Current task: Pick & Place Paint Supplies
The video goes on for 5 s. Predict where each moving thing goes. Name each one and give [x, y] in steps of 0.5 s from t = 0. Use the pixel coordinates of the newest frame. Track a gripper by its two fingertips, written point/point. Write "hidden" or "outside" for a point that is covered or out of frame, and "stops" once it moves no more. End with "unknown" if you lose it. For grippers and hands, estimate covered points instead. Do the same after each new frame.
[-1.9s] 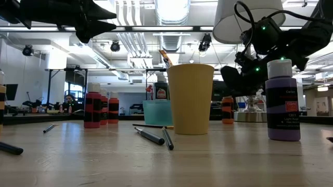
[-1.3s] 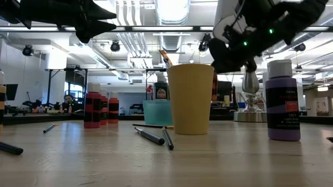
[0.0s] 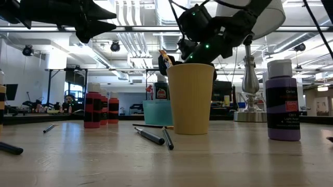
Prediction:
robot's right gripper: [172, 80]/[177, 81] [176, 82]/[181, 83] [170, 93]/[176, 94] [171, 94]/[177, 95] [168, 91]/[179, 92] [167, 59]/[180, 61] [181, 42]/[191, 43] [182, 39]/[190, 40] [173, 26]/[174, 32] [209, 40]/[209, 43] outside/[303, 1]

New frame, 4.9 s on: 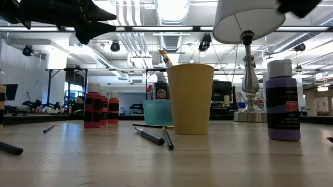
purple paint bottle: [283, 101] [283, 101] [283, 101] [283, 101] [283, 101] [280, 101] [277, 102] [275, 102] [257, 89] [226, 67] hidden
robot's right gripper: [282, 10]/[279, 15] outside outside/[330, 52] [307, 67]/[301, 75] [297, 69]/[292, 79] [275, 73]/[274, 82] [264, 81]/[265, 86] [263, 80]/[264, 83] [250, 66]/[252, 67] [223, 49]/[227, 50] [190, 49]/[194, 50]

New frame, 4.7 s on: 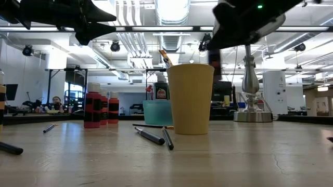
robot's right gripper: [209, 48]/[213, 49] [188, 57]/[192, 58] [178, 75]/[183, 76] [180, 87]/[184, 87] [184, 87]/[188, 88] [182, 94]/[186, 95] [181, 95]/[186, 96] [181, 95]/[186, 96] [180, 95]/[186, 97] [179, 93]/[187, 95] [176, 64]/[183, 68]

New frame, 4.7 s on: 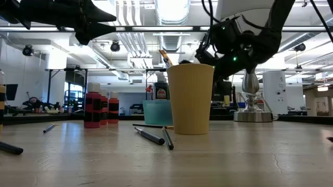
black paintbrush: [331, 140] [331, 140] [331, 140] [331, 140] [331, 140] [331, 140] [331, 140] [331, 140] hidden hidden [327, 122]
robot's left gripper: [113, 26]/[114, 16] [113, 25]/[114, 15] [113, 26]/[114, 16] [113, 27]/[114, 18] [112, 33]/[113, 23] stops
robot's right gripper: [178, 87]/[187, 90] [177, 46]/[183, 50] [206, 16]/[208, 23] [263, 2]/[263, 9] [300, 16]/[305, 25] [308, 62]/[328, 70] [315, 101]/outside [323, 127]/outside [326, 142]/outside outside [323, 134]/[324, 134]

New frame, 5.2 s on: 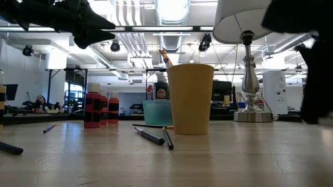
black paintbrush: [327, 122] [281, 81] [235, 39] [197, 12] [170, 10] [170, 28] [183, 48] [185, 67] [187, 77] [189, 92] [189, 94]
robot's right gripper: [308, 119]/[308, 119] [241, 50]/[241, 50] outside outside outside outside [174, 15]/[174, 15] [171, 31]/[171, 31] [171, 46]/[171, 46] [173, 56]/[173, 56] [170, 41]/[177, 48]

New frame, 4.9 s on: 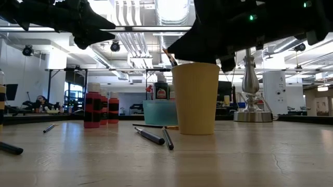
robot's left gripper: [112, 33]/[113, 24] [112, 35]/[113, 26] [113, 41]/[114, 33] [112, 44]/[113, 36] [112, 44]/[113, 36] [112, 44]/[113, 36] [112, 44]/[113, 36] [114, 44]/[112, 36] [122, 39]/[110, 28] [138, 55]/[129, 46] [160, 77]/[156, 70]
robot's right gripper: [170, 51]/[175, 56] [205, 16]/[210, 26] [242, 11]/[242, 24] [217, 47]/[224, 53] [211, 100]/[216, 101] [204, 107]/[217, 111] [193, 102]/[211, 106] [222, 97]/[233, 98] [255, 73]/[260, 74] [265, 64]/[267, 65] [267, 67]/[268, 67]

